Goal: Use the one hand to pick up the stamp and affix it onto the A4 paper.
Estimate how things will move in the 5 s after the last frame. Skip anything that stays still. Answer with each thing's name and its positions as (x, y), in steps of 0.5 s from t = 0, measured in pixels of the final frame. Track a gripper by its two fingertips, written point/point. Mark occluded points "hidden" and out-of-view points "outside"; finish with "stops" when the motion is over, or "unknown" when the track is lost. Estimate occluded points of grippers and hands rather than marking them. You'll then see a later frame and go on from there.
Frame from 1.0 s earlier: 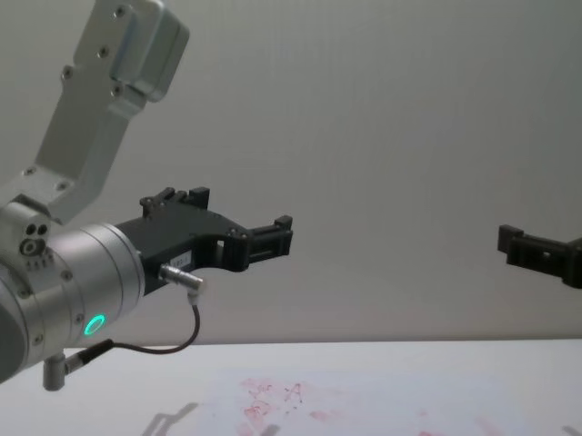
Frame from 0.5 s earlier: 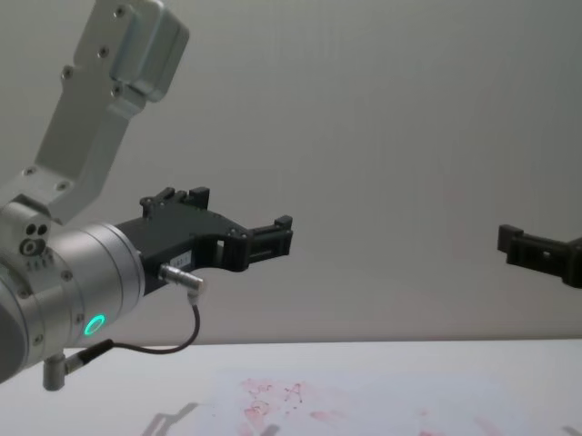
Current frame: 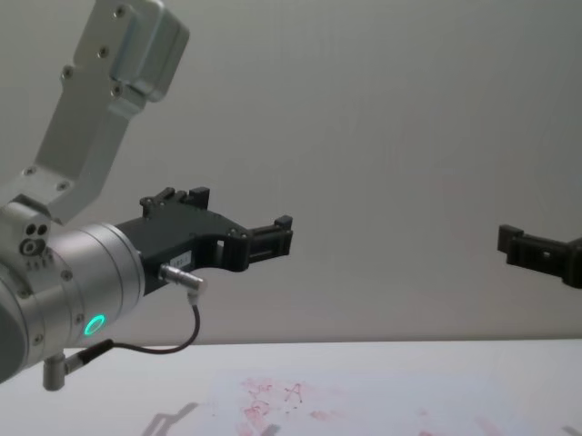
right gripper: (507, 238)/(580, 214) (549, 273)/(580, 250) outside outside outside outside outside outside outside outside (418, 411)/(444, 401)

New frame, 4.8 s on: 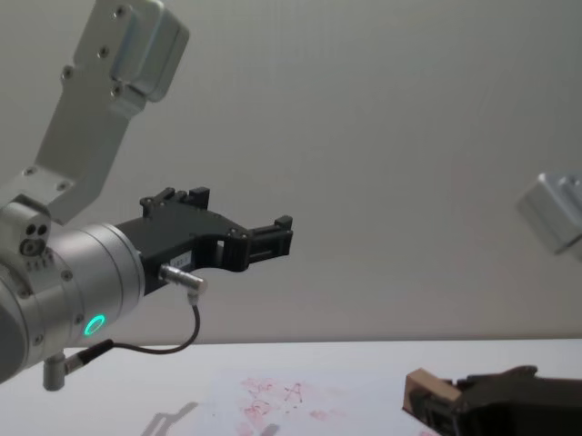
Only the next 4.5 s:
wooden stamp: (431, 401) (425, 420) (420, 434) (419, 415) (454, 341) (544, 364) hidden hidden hidden hidden
right gripper: (419, 403)/(446, 391) (416, 421)/(443, 416) (413, 434)/(439, 434) (412, 416)/(439, 414) (443, 340)/(469, 331) (534, 362)/(560, 352) outside outside outside outside

